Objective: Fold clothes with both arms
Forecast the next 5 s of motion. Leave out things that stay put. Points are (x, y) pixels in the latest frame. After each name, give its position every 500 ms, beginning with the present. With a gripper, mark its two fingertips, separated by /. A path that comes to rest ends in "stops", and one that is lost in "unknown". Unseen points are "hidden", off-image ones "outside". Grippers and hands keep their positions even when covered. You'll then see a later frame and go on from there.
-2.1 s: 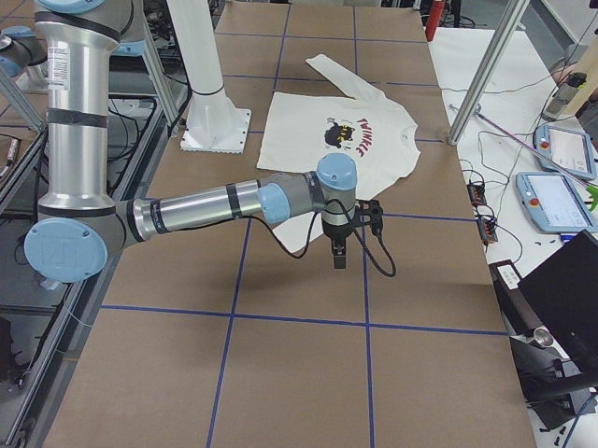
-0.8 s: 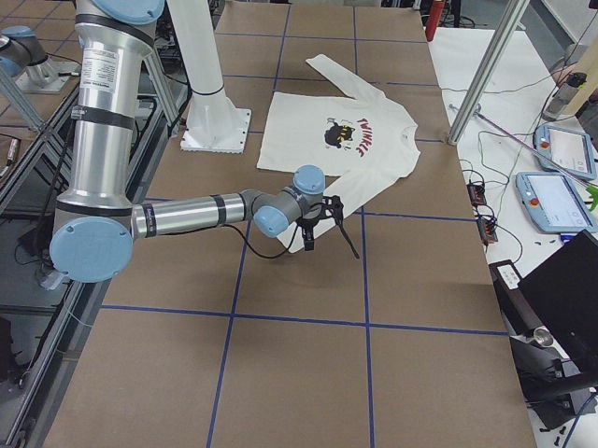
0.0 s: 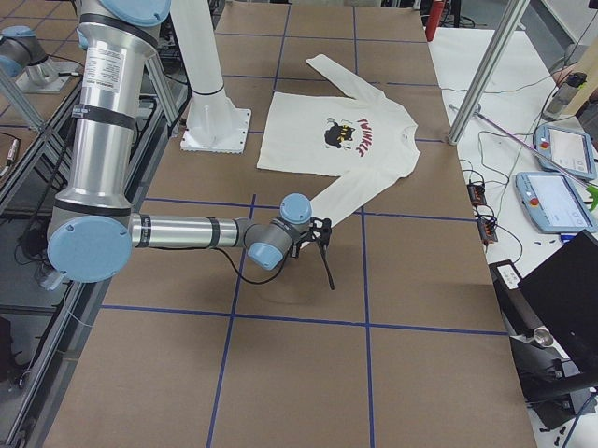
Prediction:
robot's left gripper: outside outside outside outside outside outside outside outside/(343, 1) (337, 34)/(336, 40) (328, 45)/(328, 52) (322, 52)/(321, 59)
robot's right gripper: (299, 237)/(296, 252) (294, 244)/(292, 255) (293, 246)/(291, 257) (292, 249)/(292, 249) (313, 198)/(313, 198) (341, 122)/(341, 122) (341, 78)/(341, 78) (343, 60)/(340, 70) (348, 65)/(340, 84) (353, 87)/(344, 107) (352, 91)/(343, 111)

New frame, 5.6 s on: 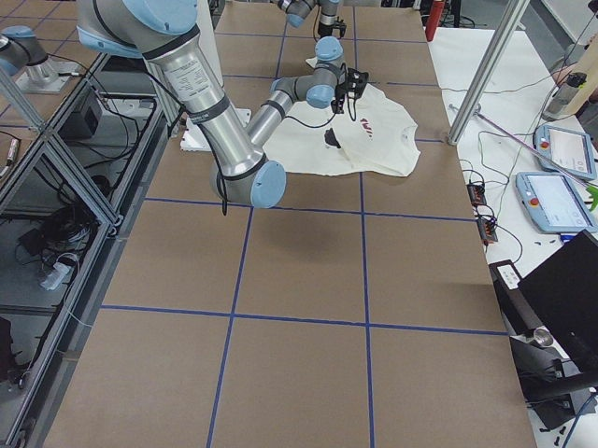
robot's left gripper: (320, 56)/(320, 60) (320, 58)/(320, 58) (330, 63)/(330, 63) (350, 109)/(350, 109) (336, 142)/(337, 144) (333, 97)/(335, 100) (342, 76)/(342, 80) stops
robot's right gripper: (351, 93)/(342, 112) (350, 92)/(341, 112) (350, 104)/(343, 124) (355, 136)/(350, 159) (356, 146)/(352, 169) (338, 139)/(332, 160) (295, 138)/(286, 154) (273, 148)/(264, 159) (265, 156)/(256, 165) (259, 161)/(255, 166) (257, 164)/(257, 164)

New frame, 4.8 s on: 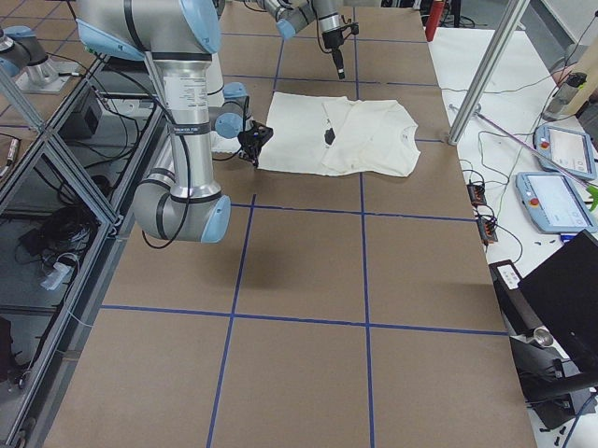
robot's left gripper: (342, 76)/(343, 79) (324, 84)/(328, 88) (302, 83)/(306, 89) (287, 85)/(290, 93) (279, 88)/(282, 97) (277, 90)/(279, 96) (276, 92)/(278, 96) (276, 94)/(276, 94) (268, 87)/(268, 87) (277, 81)/(277, 81) (322, 75)/(323, 75)
robot's right gripper: (257, 166)/(257, 166) (257, 158)/(257, 158) (256, 158)/(256, 158) (256, 158)/(256, 158) (255, 158)/(255, 158) (255, 158)/(255, 158) (256, 158)/(256, 158) (256, 158)/(256, 158) (253, 154)/(253, 154) (267, 145)/(267, 145) (319, 145)/(319, 145)

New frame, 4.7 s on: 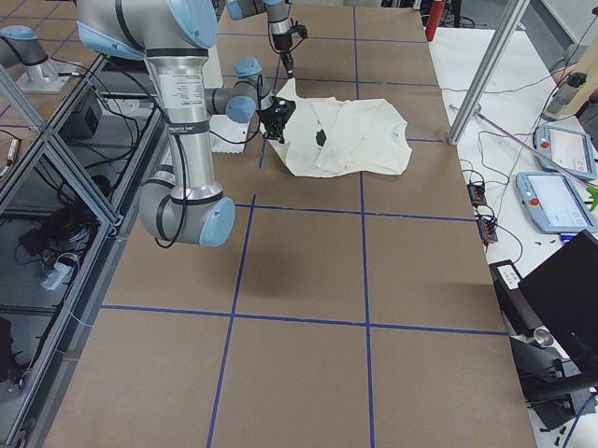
cream long-sleeve shirt: (341, 135) (352, 135) (362, 135) (367, 135) (368, 136) (368, 137) (368, 137) (368, 137) (368, 137) (368, 137) (346, 144)
robot's left gripper: (293, 79)/(293, 79) (334, 75)/(334, 75) (362, 82)/(362, 82) (380, 83)/(380, 83) (383, 85)/(384, 85) (384, 81)/(387, 84) (382, 81)/(385, 84) stops
robot's right gripper: (284, 143)/(284, 143) (336, 149)/(336, 149) (373, 159)/(373, 159) (398, 165)/(398, 165) (398, 163)/(398, 164) (367, 153)/(363, 163) (342, 156)/(334, 168) (338, 168)/(329, 178) (337, 170)/(329, 179) (333, 171)/(333, 172) (292, 160)/(292, 160)

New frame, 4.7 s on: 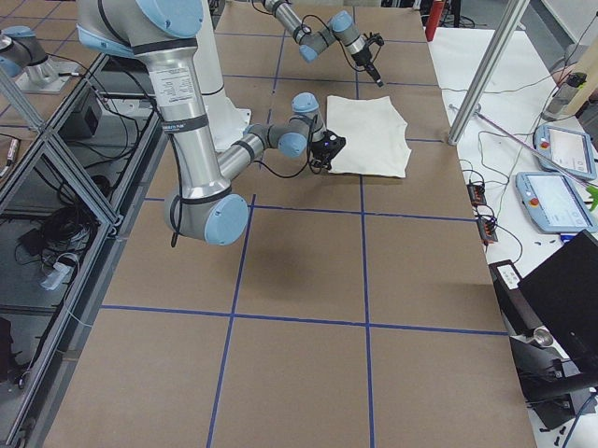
cream long-sleeve shirt: (367, 136) (335, 148) (303, 159) (288, 164) (288, 164) (288, 164) (290, 163) (291, 163) (309, 155) (329, 145) (347, 137)
robot's left gripper: (379, 82)/(382, 86) (376, 81)/(379, 85) (352, 81)/(355, 83) (312, 99)/(317, 102) (294, 111)/(299, 116) (294, 114)/(298, 119) (296, 116)/(299, 120) (303, 117)/(303, 117) (350, 102)/(350, 102) (394, 101)/(395, 102) (382, 87)/(386, 88)
robot's right gripper: (328, 168)/(328, 168) (267, 158)/(266, 158) (223, 160)/(220, 165) (263, 137)/(251, 155) (288, 139)/(275, 157) (290, 141)/(277, 159) (290, 141)/(277, 159) (292, 138)/(280, 156) (296, 115)/(285, 135) (295, 106)/(284, 125) (299, 120)/(287, 137)

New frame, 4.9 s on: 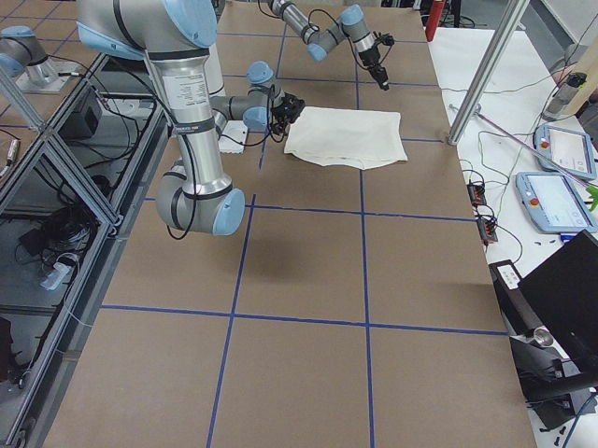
robot's left gripper: (384, 88)/(388, 90) (376, 85)/(379, 87) (375, 87)/(378, 88) (374, 87)/(377, 89) (373, 88)/(377, 90) (373, 88)/(376, 90) (373, 88)/(376, 90) (346, 89)/(350, 89) (301, 100)/(306, 101) (291, 107)/(296, 110) (292, 111)/(296, 113)
robot's right gripper: (298, 117)/(287, 135) (305, 134)/(293, 148) (305, 138)/(293, 152) (303, 140)/(291, 153) (301, 141)/(290, 155) (297, 147)/(292, 153) (295, 148)/(294, 148) stops

